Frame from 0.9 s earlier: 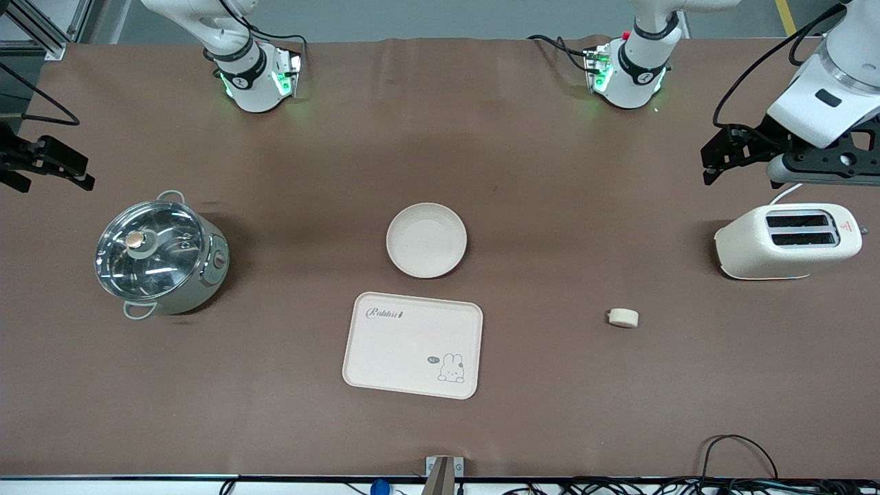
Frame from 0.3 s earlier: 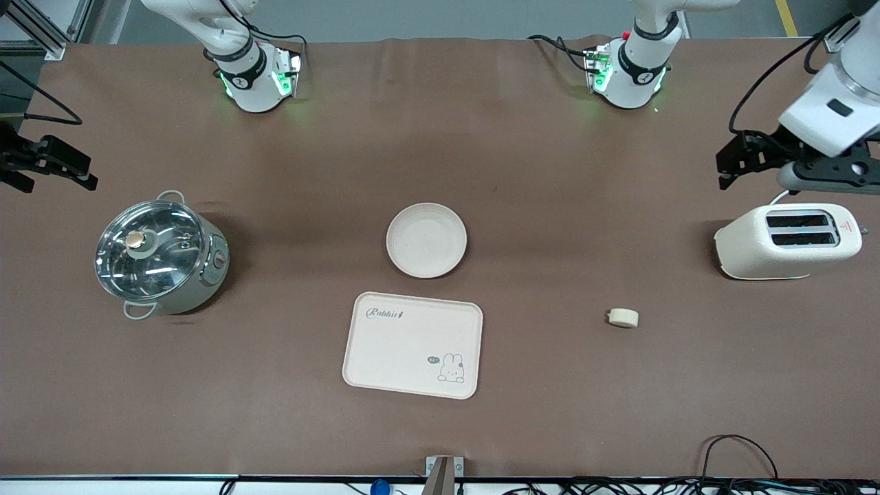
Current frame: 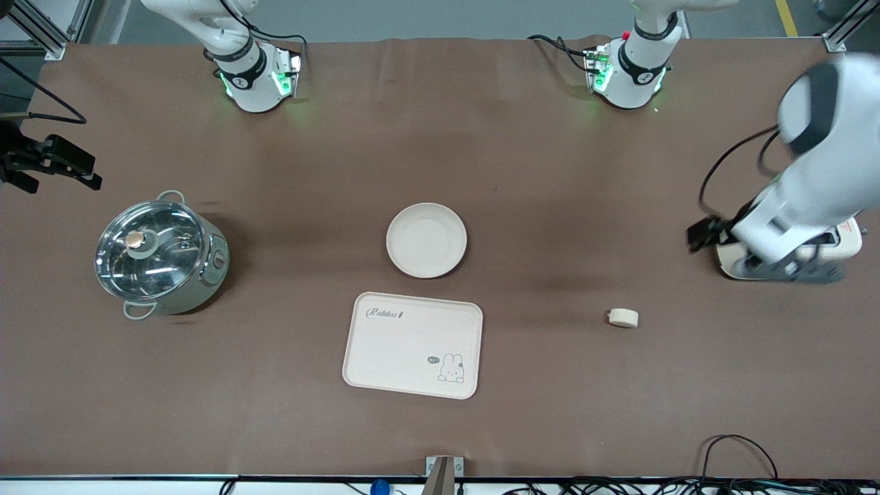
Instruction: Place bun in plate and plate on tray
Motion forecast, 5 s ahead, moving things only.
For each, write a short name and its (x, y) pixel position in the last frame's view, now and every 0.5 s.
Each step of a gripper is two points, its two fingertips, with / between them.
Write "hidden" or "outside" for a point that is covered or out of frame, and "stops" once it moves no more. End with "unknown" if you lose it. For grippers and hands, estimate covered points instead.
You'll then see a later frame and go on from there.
small white bun: (623, 318) (623, 318) (623, 318) (614, 316) (568, 308) hidden hidden hidden hidden (429, 241) (424, 268)
round cream plate: (426, 239) (426, 239) (426, 239) (426, 239) (426, 239) (426, 239) (426, 239) (426, 239) (426, 241) (425, 244) (423, 267)
robot's left gripper: (694, 248)/(746, 252) (613, 308)/(651, 313) (602, 317)/(637, 322) (609, 320)/(624, 323) (543, 300)/(549, 301) (448, 244)/(454, 243) (425, 244)/(449, 239) (415, 241)/(449, 233) (413, 239)/(446, 230) (437, 263)/(473, 255) (544, 291)/(588, 292)
robot's right gripper: (40, 188)/(98, 185) (61, 188)/(115, 184) (179, 217)/(224, 212) (297, 243)/(333, 239) (328, 246)/(362, 244) (353, 241)/(384, 240) (368, 239)/(394, 238) (380, 240)/(395, 239) (390, 241)/(391, 241) (388, 243)/(389, 242) (384, 263)/(385, 263)

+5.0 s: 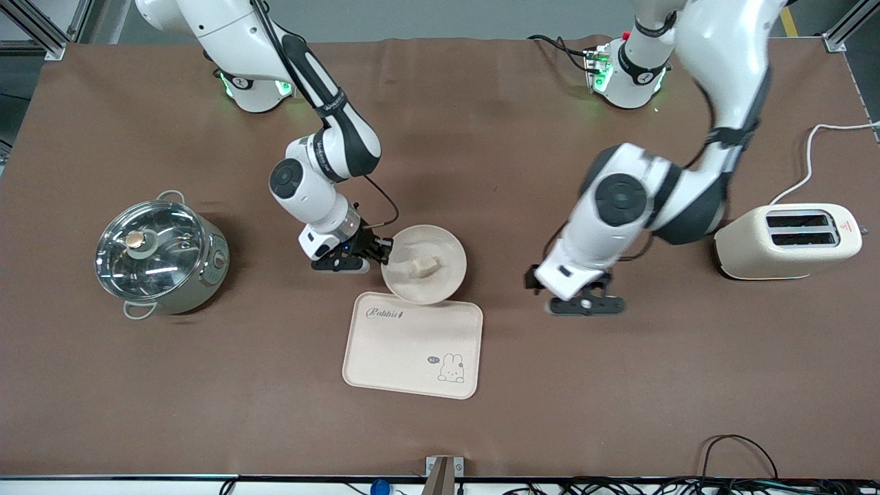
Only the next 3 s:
small white bun: (425, 265) (407, 316) (407, 346) stops
round cream plate: (424, 264) (412, 313) (411, 344) stops
robot's left gripper: (537, 291)/(581, 291) (620, 257)/(672, 267) (742, 192)/(804, 197) (748, 182)/(809, 187) (749, 189)/(810, 193) (751, 189)/(811, 194) (759, 192)/(820, 195)
robot's right gripper: (384, 262)/(385, 262) (368, 306)/(369, 306) (372, 336)/(373, 337) (370, 337)/(377, 338) (349, 335)/(378, 339) (279, 325)/(316, 327) (173, 262)/(222, 262)

